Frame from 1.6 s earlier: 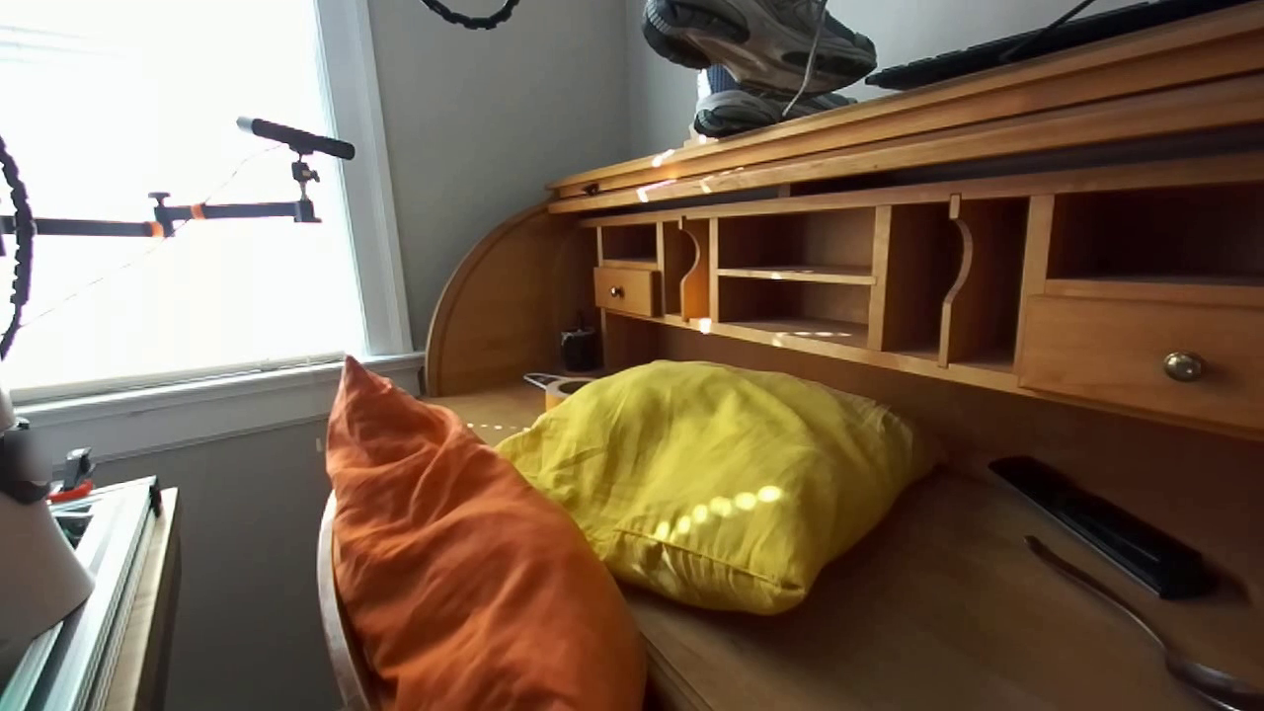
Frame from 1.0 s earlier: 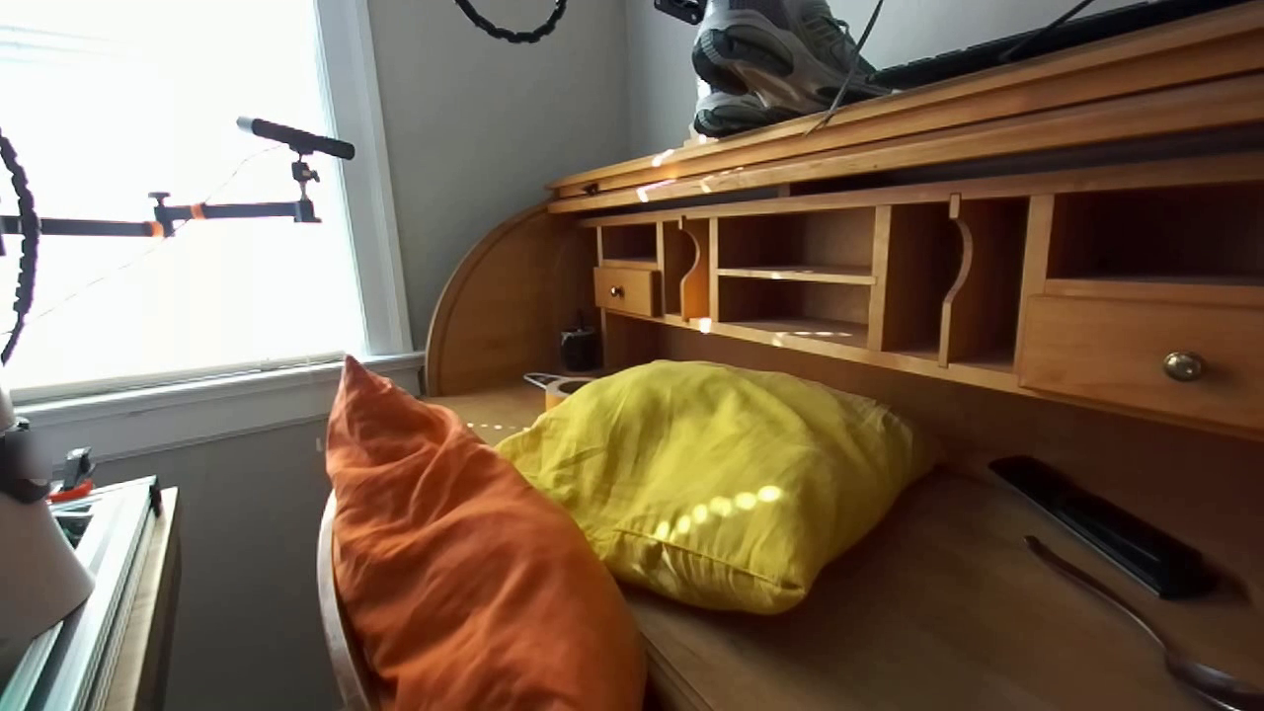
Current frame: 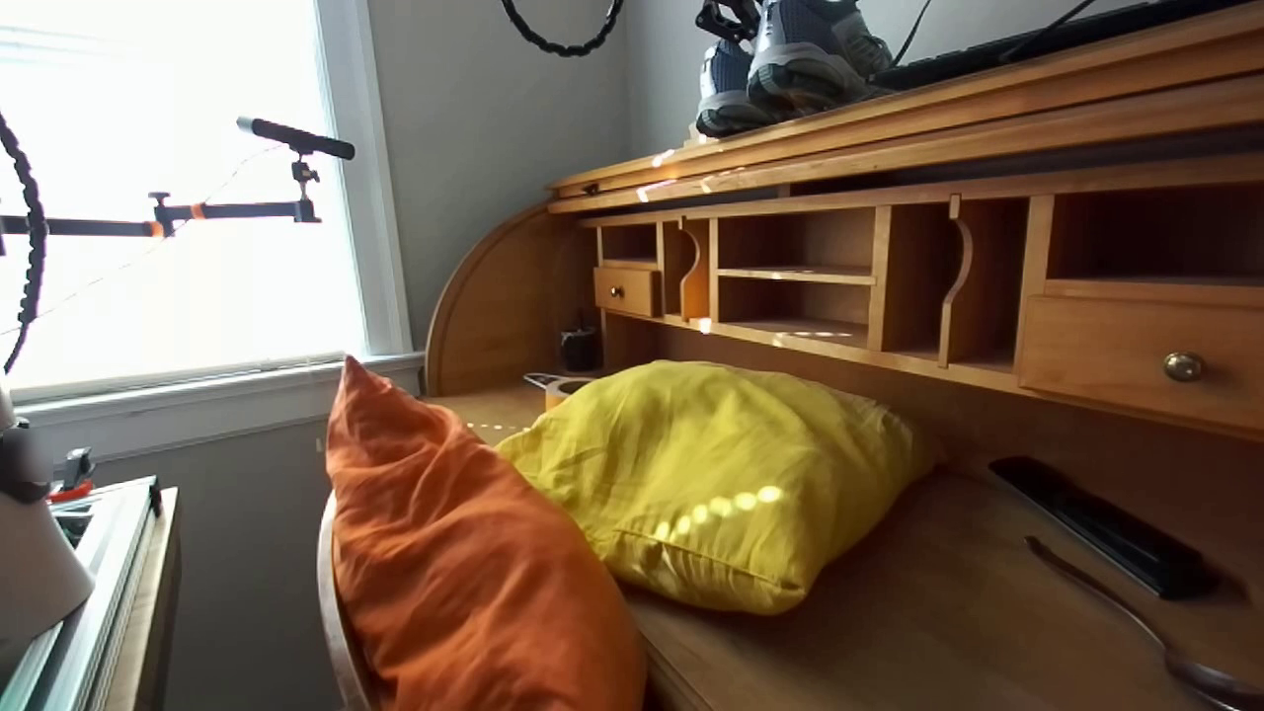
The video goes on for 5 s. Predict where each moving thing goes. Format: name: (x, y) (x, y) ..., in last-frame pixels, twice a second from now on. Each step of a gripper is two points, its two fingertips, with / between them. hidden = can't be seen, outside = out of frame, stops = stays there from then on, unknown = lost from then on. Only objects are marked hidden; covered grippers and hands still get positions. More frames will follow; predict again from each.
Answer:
grey and navy sneaker: (749, 89) (749, 89) (749, 89) (749, 89) (749, 89) (743, 90) (735, 92) stops
gripper: (796, 48)/(784, 57) (817, 52)/(805, 61) (828, 17)/(787, 49) outside/(754, 9) (776, 14)/(753, 31) (733, 59)/(732, 59) (713, 54)/(713, 54) (677, 55)/(677, 55) (628, 31)/(627, 32) (658, 11)/(657, 11) (689, 41)/(689, 41)

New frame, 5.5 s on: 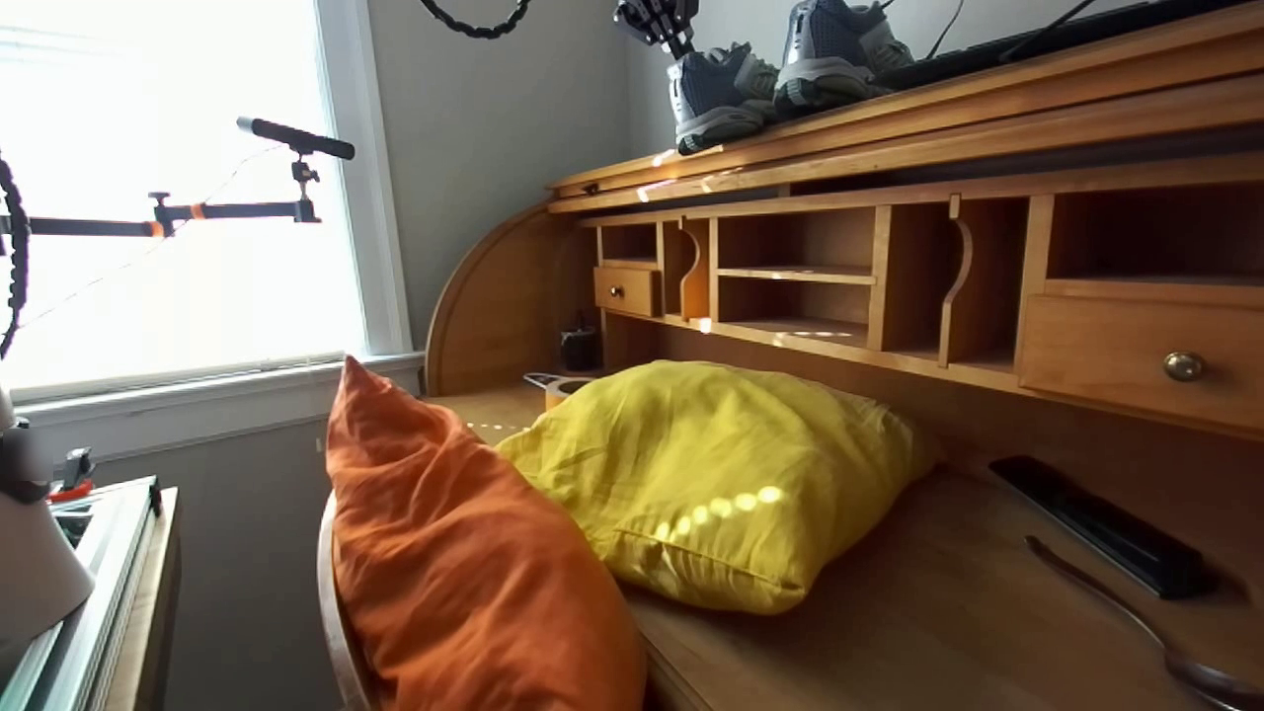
grey and navy sneaker: (839, 55) (839, 55) (839, 55) (839, 55) (839, 55) (839, 55) (839, 55) (839, 55) (830, 57) (820, 58) (796, 93)
grey and navy sneaker: (725, 99) (701, 134) (543, 371) (411, 456) hidden hidden hidden hidden hidden hidden hidden
gripper: (694, 67)/(693, 67) (685, 90)/(684, 90) (659, 64)/(658, 65) (670, 28)/(670, 29) outside outside outside outside (832, 5)/(832, 6) (818, 14)/(817, 14) (773, 29)/(773, 30)

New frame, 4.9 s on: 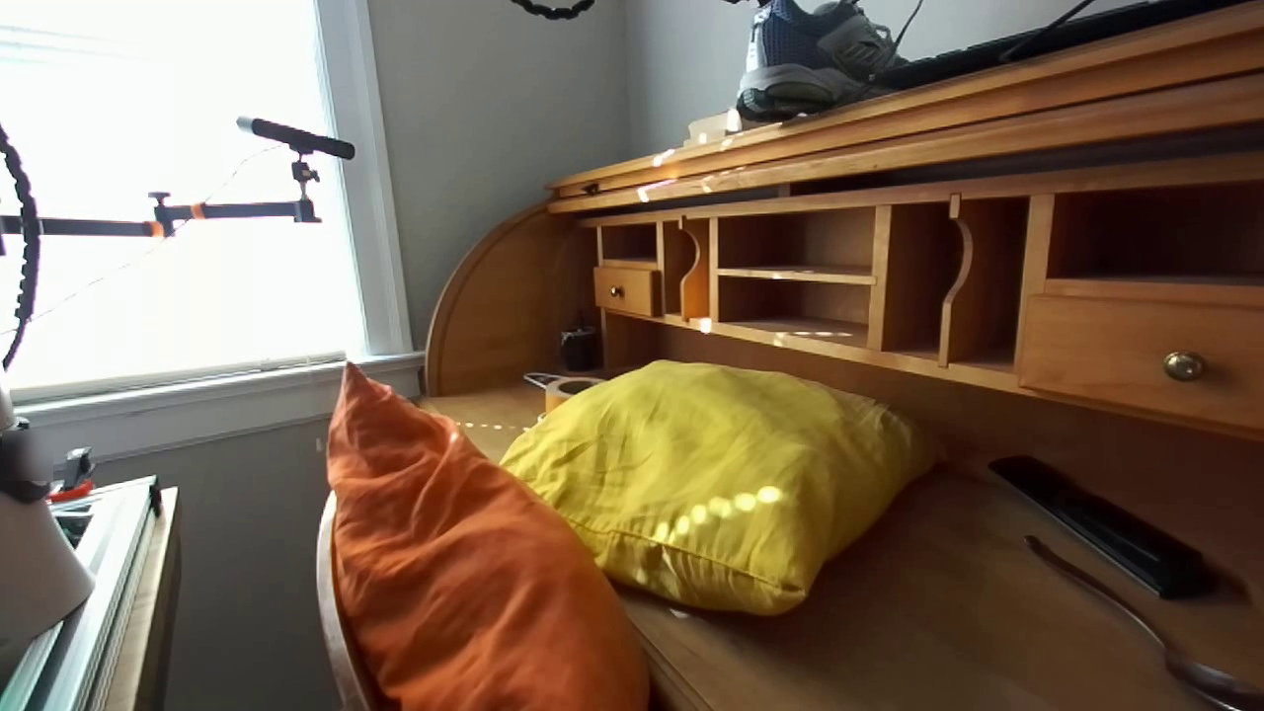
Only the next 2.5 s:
grey and navy sneaker: (814, 59) (749, 188) (683, 316) (643, 381) (608, 436) (608, 436)
gripper: (787, 20)/(786, 20) (737, 55)/(736, 56) (619, 36)/(618, 37) outside outside outside/(567, 4)

